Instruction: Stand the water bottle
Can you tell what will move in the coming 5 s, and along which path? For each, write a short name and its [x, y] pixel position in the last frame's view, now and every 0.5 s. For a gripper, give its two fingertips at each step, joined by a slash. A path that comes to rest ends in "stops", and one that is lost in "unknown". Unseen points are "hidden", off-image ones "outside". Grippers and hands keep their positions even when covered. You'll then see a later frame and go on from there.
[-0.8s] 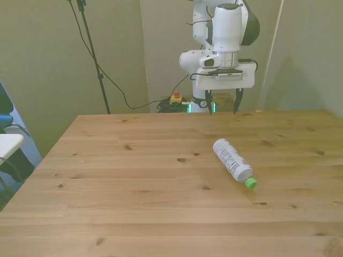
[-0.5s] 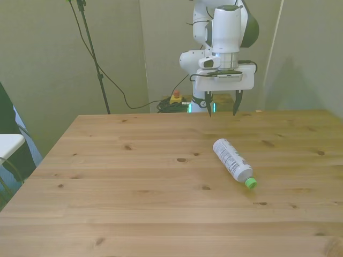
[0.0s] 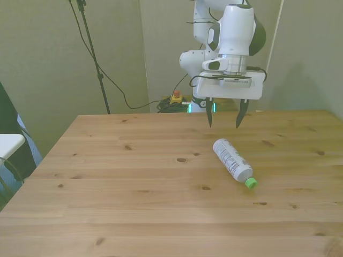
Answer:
white bottle with green cap: [234, 162] [234, 162] [234, 162] [234, 162] [235, 160] [238, 154] [241, 149] [213, 143] [177, 137] [153, 137] [146, 146]
gripper: [211, 124]/[235, 125] [225, 151]/[253, 153] [234, 176]/[263, 178] [230, 182]/[257, 184] [232, 182]/[255, 184] [236, 180]/[246, 180] [234, 166]/[243, 167] [212, 123]/[220, 125] [179, 105]/[186, 109] [134, 116]/[139, 120] [124, 127]/[128, 131]

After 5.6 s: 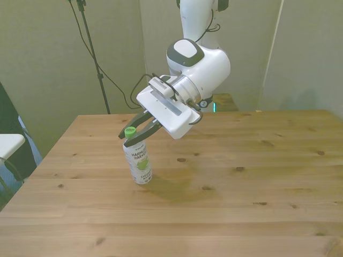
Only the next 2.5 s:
gripper: [125, 137]/[128, 142] [129, 139]/[134, 144] [140, 135]/[152, 146] [173, 114]/[196, 123] [210, 85]/[236, 85] [200, 66]/[224, 66]

